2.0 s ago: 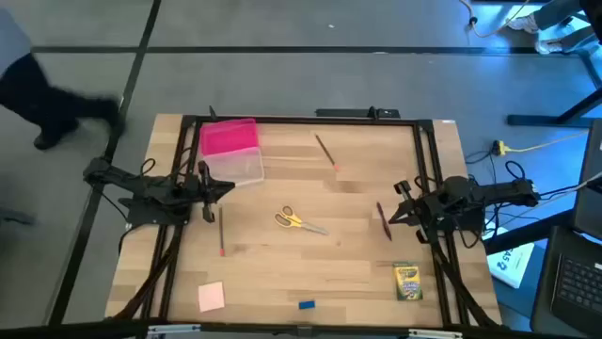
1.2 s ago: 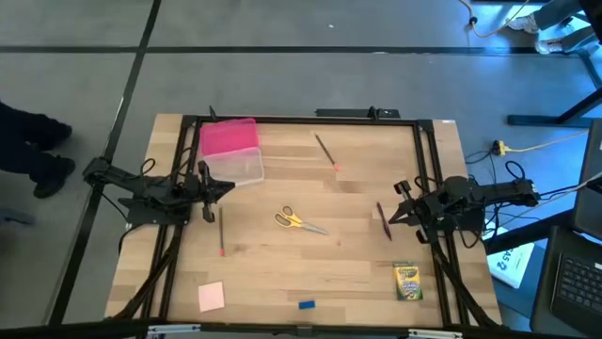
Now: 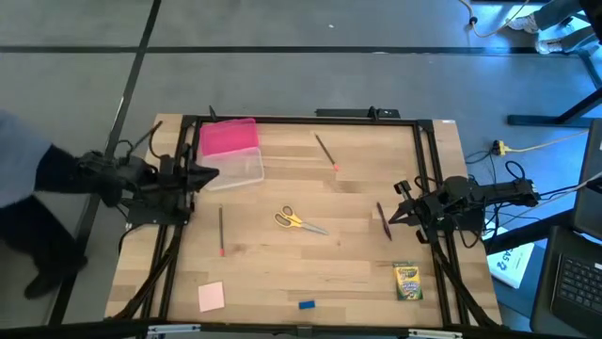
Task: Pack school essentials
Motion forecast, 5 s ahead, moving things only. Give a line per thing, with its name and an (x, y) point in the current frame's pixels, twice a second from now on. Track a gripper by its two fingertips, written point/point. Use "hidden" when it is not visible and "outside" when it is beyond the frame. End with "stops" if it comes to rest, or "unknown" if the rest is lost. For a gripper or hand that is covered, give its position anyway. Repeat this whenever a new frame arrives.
robot's left gripper: (220, 171)/(220, 173) (243, 189)/(243, 191) (257, 206)/(257, 207) (257, 209)/(257, 209) (270, 210)/(270, 213) (273, 209)/(273, 215) (277, 226)/(276, 232) (282, 223)/(282, 228) stops
robot's right gripper: (389, 223)/(389, 222) (390, 188)/(390, 187) (385, 183)/(385, 182) (380, 192)/(380, 191) stops

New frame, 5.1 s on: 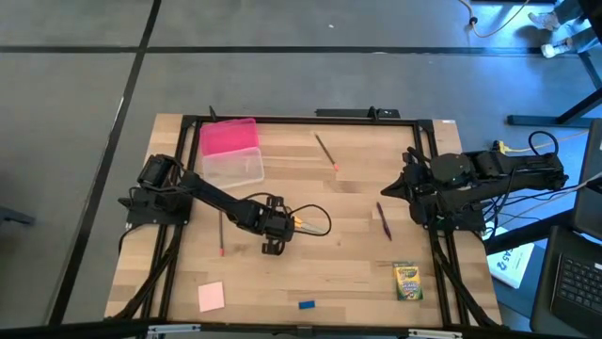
yellow-handled scissors: (298, 221) (298, 219) (297, 218) (292, 208) (271, 182) (243, 163) (238, 166) (238, 170) (241, 173) stops
clear pencil case with pink lid: (231, 153) (231, 153) (231, 153) (231, 153) (231, 153) (231, 153) (231, 153) (234, 152) (238, 151) (247, 157) (247, 157)
robot's left gripper: (284, 223)/(284, 229) (283, 227)/(283, 229) (283, 228)/(283, 228) (283, 220)/(283, 220) (266, 190)/(266, 191) (239, 176)/(239, 176) (227, 181)/(228, 182) (231, 184)/(231, 184) (237, 190)/(237, 191) (241, 190)/(242, 191) (236, 186)/(236, 186)

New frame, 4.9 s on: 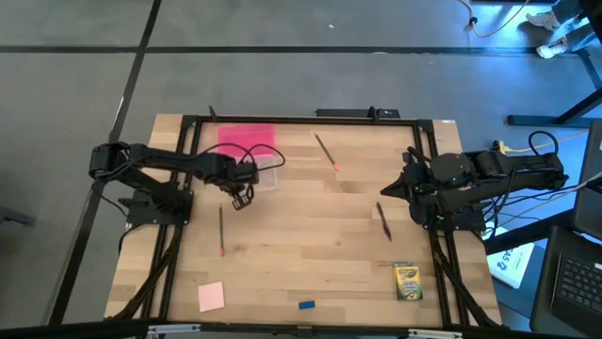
robot's left gripper: (238, 186)/(238, 186) (236, 184)/(236, 185) (236, 182)/(237, 184) (239, 182)/(240, 185) (243, 184)/(245, 186) (249, 197)/(251, 200) (247, 214)/(248, 217) (247, 209)/(249, 212) stops
robot's right gripper: (381, 194)/(381, 193) (381, 194)/(381, 193) (381, 194)/(381, 193) (381, 194)/(381, 193) (380, 192)/(380, 191) (377, 191)/(377, 191) (375, 204)/(375, 204) (366, 200)/(366, 200) (345, 186)/(348, 182) (339, 178)/(344, 173) (331, 173)/(336, 168)

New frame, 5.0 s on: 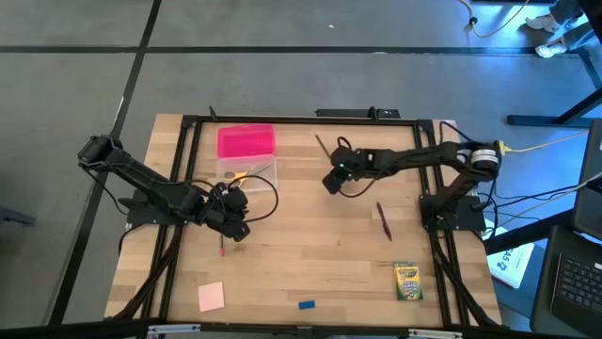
dark pencil with red eraser cap: (326, 153) (326, 153) (326, 153) (326, 153) (326, 153) (323, 154) (321, 154) (311, 153) (288, 153) (267, 155) (256, 165)
robot's left gripper: (247, 209)/(248, 211) (247, 209)/(249, 212) (247, 209)/(249, 212) (247, 209)/(249, 212) (247, 209)/(249, 212) (247, 209)/(249, 212) (247, 209)/(249, 212) (240, 204)/(242, 207) (229, 201)/(231, 203) (226, 209)/(229, 211) (226, 212)/(229, 215)
robot's right gripper: (331, 173)/(336, 168) (332, 170)/(336, 166) (333, 168)/(338, 164) (334, 169)/(338, 165) (334, 170)/(339, 165) (335, 168)/(337, 167) (335, 169)/(337, 167) (326, 163)/(328, 162) (305, 164)/(306, 162) (290, 167)/(291, 165) (277, 175)/(278, 173)

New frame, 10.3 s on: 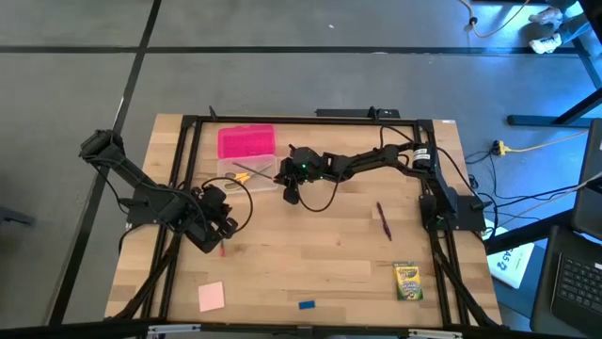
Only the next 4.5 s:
dark pencil with red eraser cap: (254, 172) (254, 173) (254, 174) (254, 175) (253, 178) (253, 181) stops
robot's left gripper: (229, 207)/(232, 209) (229, 207)/(232, 209) (229, 207)/(232, 209) (229, 207)/(232, 209) (228, 208)/(231, 210) (228, 208)/(231, 210) (228, 216)/(231, 217) (222, 237)/(225, 238) (223, 247)/(226, 248) (220, 251)/(223, 251)
robot's right gripper: (274, 181)/(275, 178) (274, 182)/(275, 179) (275, 183)/(275, 179) (274, 183)/(275, 179) (274, 184)/(275, 180) (274, 183)/(275, 180) (280, 185)/(279, 181) (287, 202)/(286, 197) (297, 223)/(295, 219) (303, 237)/(300, 233)

